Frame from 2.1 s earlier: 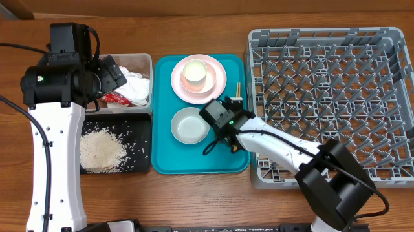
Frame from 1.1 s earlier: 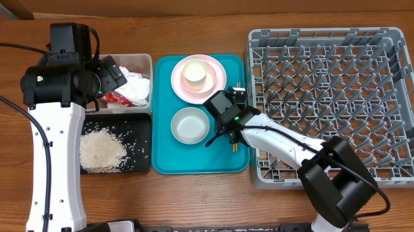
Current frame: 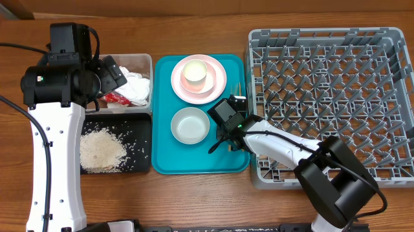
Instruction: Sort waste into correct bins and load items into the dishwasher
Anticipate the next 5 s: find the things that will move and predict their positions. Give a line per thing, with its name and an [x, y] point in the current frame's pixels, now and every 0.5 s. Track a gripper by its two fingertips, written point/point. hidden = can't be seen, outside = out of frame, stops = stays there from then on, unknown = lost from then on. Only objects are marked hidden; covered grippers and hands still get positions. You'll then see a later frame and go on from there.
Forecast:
wooden chopstick: [232, 118] [230, 111] [256, 96] [282, 93] [286, 98] [284, 102] [282, 105] [279, 111] [276, 118] [274, 123] [274, 123]
robot's right gripper: [230, 128]/[232, 128] [234, 129]/[234, 129] [254, 104]/[254, 104] [287, 102]/[287, 102] [285, 109]/[286, 109] [283, 112]/[283, 112] [282, 113]/[282, 113] [279, 118]/[282, 118] [274, 119]/[280, 119] [234, 109]/[239, 109] [221, 113]/[232, 114]

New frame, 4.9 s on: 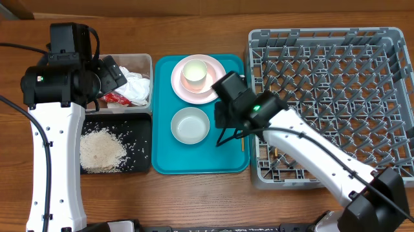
robot's right gripper: [221, 115]/[230, 115] [225, 117]/[234, 118] [220, 118]/[244, 121] [223, 119]/[241, 121] [226, 121]/[242, 123] [226, 122]/[242, 124] [224, 120]/[240, 121] [225, 123]/[241, 124] [226, 124]/[242, 123] [225, 126]/[242, 126] [222, 130]/[236, 130]

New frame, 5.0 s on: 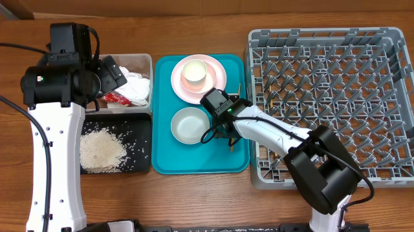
wooden chopstick: [235, 117] [235, 117] [235, 117] [234, 117] [237, 114] [265, 108] [288, 104] [290, 106] [289, 110] [288, 113] [284, 116]
robot's right gripper: [222, 130]/[236, 130] [223, 126]/[236, 126] [229, 122]/[238, 123] [232, 124]/[233, 124] [233, 115]/[233, 115] [271, 99]/[271, 99] [290, 109]/[290, 109] [290, 112]/[290, 112] [289, 115]/[289, 115] [287, 117]/[287, 117] [286, 118]/[289, 118]

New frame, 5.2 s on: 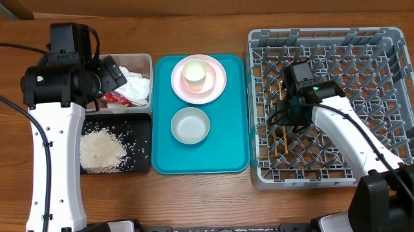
small grey bowl: [190, 126] [190, 126] [190, 126] [190, 126] [192, 127] [194, 128] hidden hidden [211, 135] stops
robot's right gripper: [286, 118]/[289, 118] [258, 111]/[266, 112] [187, 136]/[196, 131] [177, 140]/[187, 135] [175, 141]/[184, 136] [191, 152]/[201, 147] [193, 148]/[205, 144] [191, 145]/[201, 142] [195, 148]/[203, 146] stops

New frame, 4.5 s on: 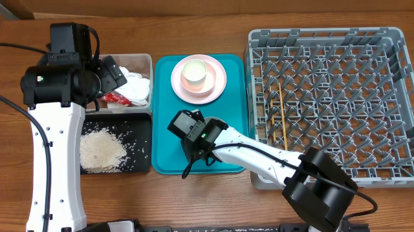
small grey bowl: [211, 135] [211, 135] [212, 135] [213, 135] hidden [221, 125] [241, 118] [276, 106] [272, 124] [273, 130] [274, 136]
robot's right gripper: [196, 149]/[202, 147] [197, 149]/[203, 147] [197, 150]/[203, 148] [198, 150]/[203, 149] [202, 150]/[203, 150] [199, 144]/[199, 144] [235, 103]/[236, 103] [279, 102]/[279, 102] [275, 122]/[275, 122] [275, 128]/[275, 128] [289, 128]/[288, 131]

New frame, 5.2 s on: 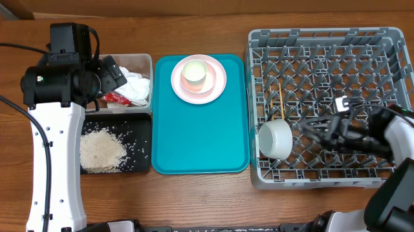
robot's right gripper: [302, 123]/[301, 128] [336, 99]/[341, 109] [306, 101]/[325, 107] [267, 119]/[293, 118] [255, 76]/[282, 75] [222, 64]/[232, 63] [192, 76]/[199, 74] [182, 67]/[189, 65] [186, 79]/[192, 77] [193, 78]/[193, 78] [190, 81]/[190, 81]

